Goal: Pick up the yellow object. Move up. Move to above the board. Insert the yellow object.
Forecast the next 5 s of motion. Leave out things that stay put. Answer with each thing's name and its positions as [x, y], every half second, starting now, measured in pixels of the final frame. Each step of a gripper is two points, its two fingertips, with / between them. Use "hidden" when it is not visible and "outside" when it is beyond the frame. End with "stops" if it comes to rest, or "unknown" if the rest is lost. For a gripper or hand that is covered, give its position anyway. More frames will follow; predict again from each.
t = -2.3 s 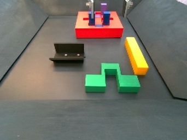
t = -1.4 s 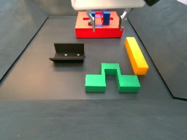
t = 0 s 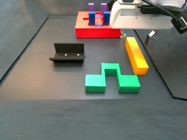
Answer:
yellow rectangular bar: [136, 56] [136, 56] [136, 56] [136, 56] [137, 56] [137, 56] [136, 55] [138, 49] [141, 39] [150, 14] hidden
gripper: [123, 44]/[145, 45] [124, 48]/[145, 49] [125, 51]/[145, 51] [125, 54]/[146, 54] [129, 54]/[142, 54] [130, 54]/[140, 54] [129, 54]/[139, 54] [128, 54]/[137, 54] [130, 43]/[140, 43] [142, 4]/[154, 4] outside

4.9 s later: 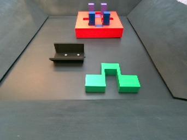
yellow rectangular bar: hidden hidden hidden hidden hidden hidden hidden hidden [91, 1] [92, 4] [94, 5]
gripper: outside outside outside outside outside outside outside outside outside [89, 2]/[96, 2] [90, 2]/[98, 1]

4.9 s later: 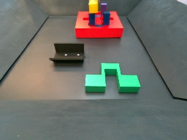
yellow rectangular bar: [93, 5] [97, 5] [101, 5] [99, 6] [99, 7] [99, 7] [100, 8] [100, 8] [99, 9] stops
gripper: [90, 2]/[97, 1] [94, 2]/[102, 2] [96, 2]/[103, 2] [95, 2]/[103, 1] [93, 4]/[101, 4] [95, 5]/[102, 5] [96, 6]/[103, 5] [95, 6]/[103, 5] [94, 6]/[101, 6] [95, 7]/[102, 6] [95, 9]/[102, 8]

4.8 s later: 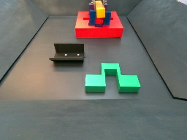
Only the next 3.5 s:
yellow rectangular bar: [100, 9] [99, 11] [98, 11] [98, 12] [98, 13] [98, 15] [99, 16] [99, 16]
gripper: [95, 8]/[102, 8] [94, 10]/[101, 9] [94, 11]/[100, 10] [94, 12]/[101, 11] [94, 13]/[101, 12] [94, 13]/[101, 13] [94, 16]/[101, 15] [94, 16]/[101, 15]

